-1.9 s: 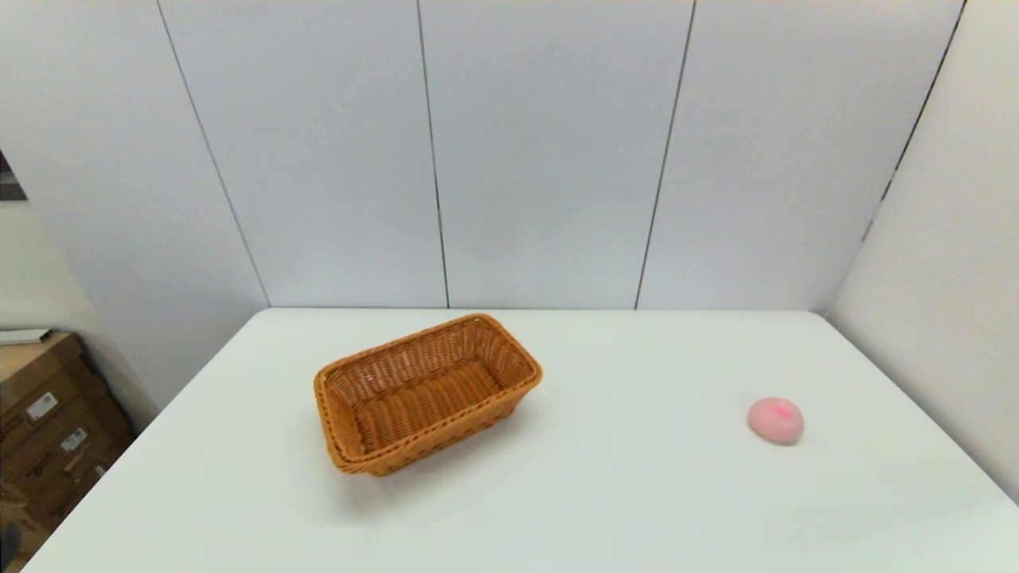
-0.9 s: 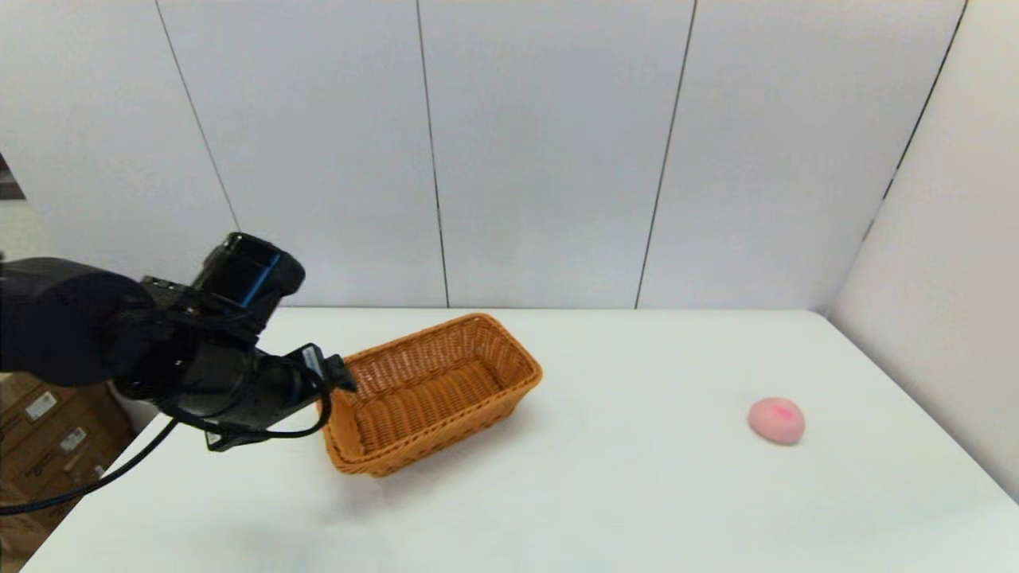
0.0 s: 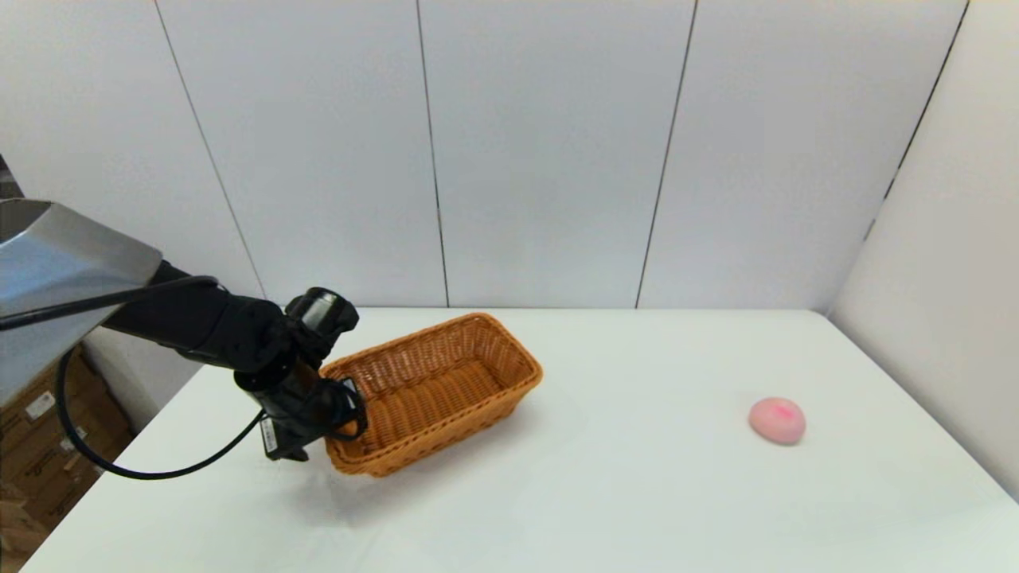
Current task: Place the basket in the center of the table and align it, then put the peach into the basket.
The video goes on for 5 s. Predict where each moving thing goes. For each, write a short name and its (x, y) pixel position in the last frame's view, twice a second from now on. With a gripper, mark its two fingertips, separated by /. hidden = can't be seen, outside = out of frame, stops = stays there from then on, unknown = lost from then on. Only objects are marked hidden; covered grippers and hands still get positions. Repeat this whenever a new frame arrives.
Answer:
brown wicker basket: (427, 395) (438, 391) (449, 387) (495, 415) (541, 444) (572, 463) stops
robot's left gripper: (307, 458)/(361, 430) (341, 448)/(350, 443) (365, 432)/(373, 426) (388, 430)/(396, 424) (448, 456)/(457, 453) (440, 471)/(479, 462) (373, 414)/(432, 400) (245, 387)/(327, 371) (1, 532)/(117, 520) outside outside

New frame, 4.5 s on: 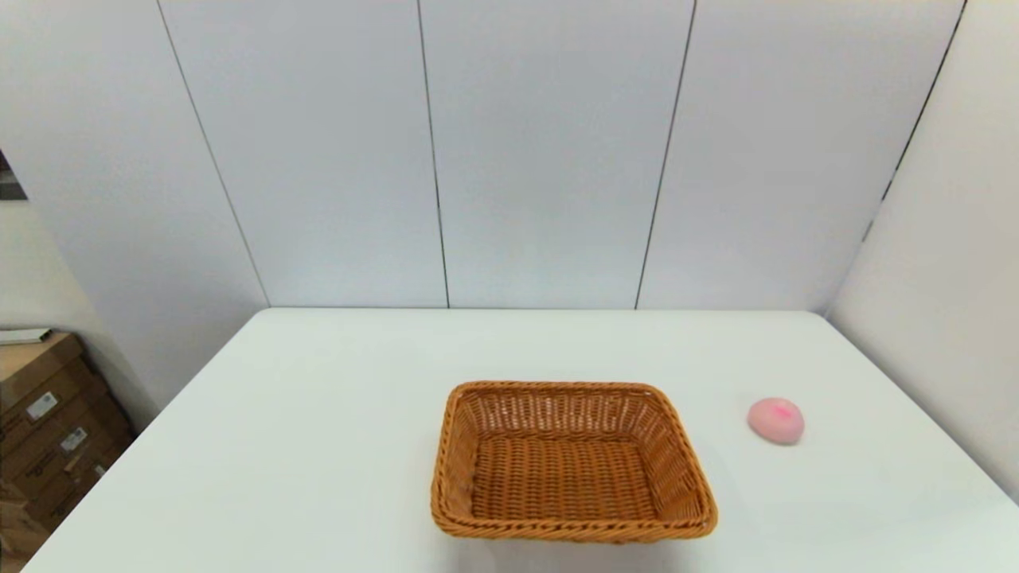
robot's right gripper: outside outside outside outside (901, 459)/(1010, 468) (805, 404)/(897, 416) (770, 405)/(852, 415) (753, 400)/(828, 411) (757, 414)/(821, 425) (785, 420)/(789, 421) (790, 405)/(793, 406)

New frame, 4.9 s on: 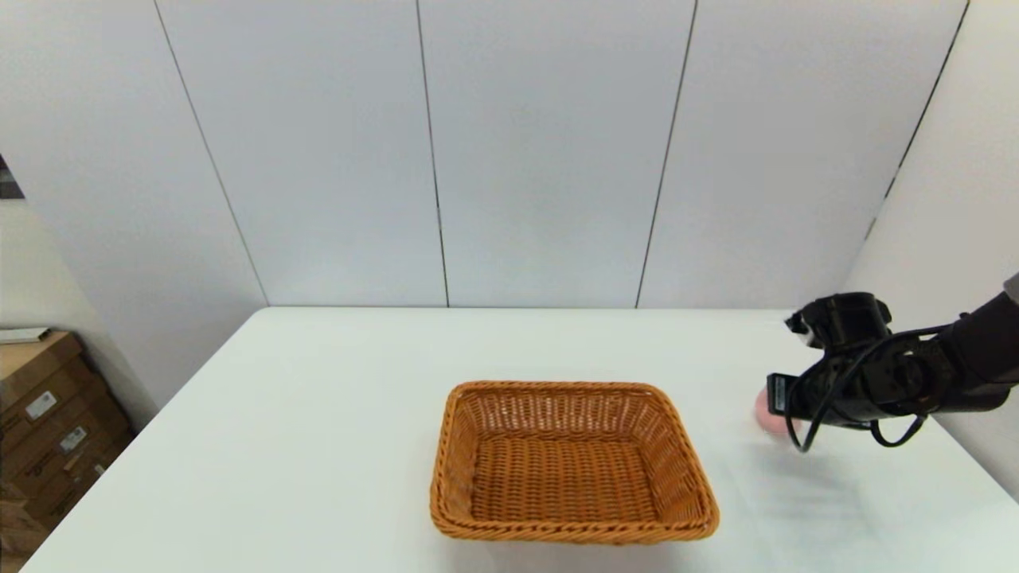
pink peach: (780, 411) (792, 375) (712, 384) (662, 416) (612, 449) (609, 457) (614, 462) stops
robot's right gripper: (789, 410)/(791, 411) (803, 375)/(806, 376) (720, 384)/(722, 384) (631, 411)/(633, 410) (594, 428)/(626, 420) (582, 406)/(639, 396) (660, 348)/(727, 354) (784, 334)/(862, 351) (800, 332)/(886, 348) (948, 384)/outside outside

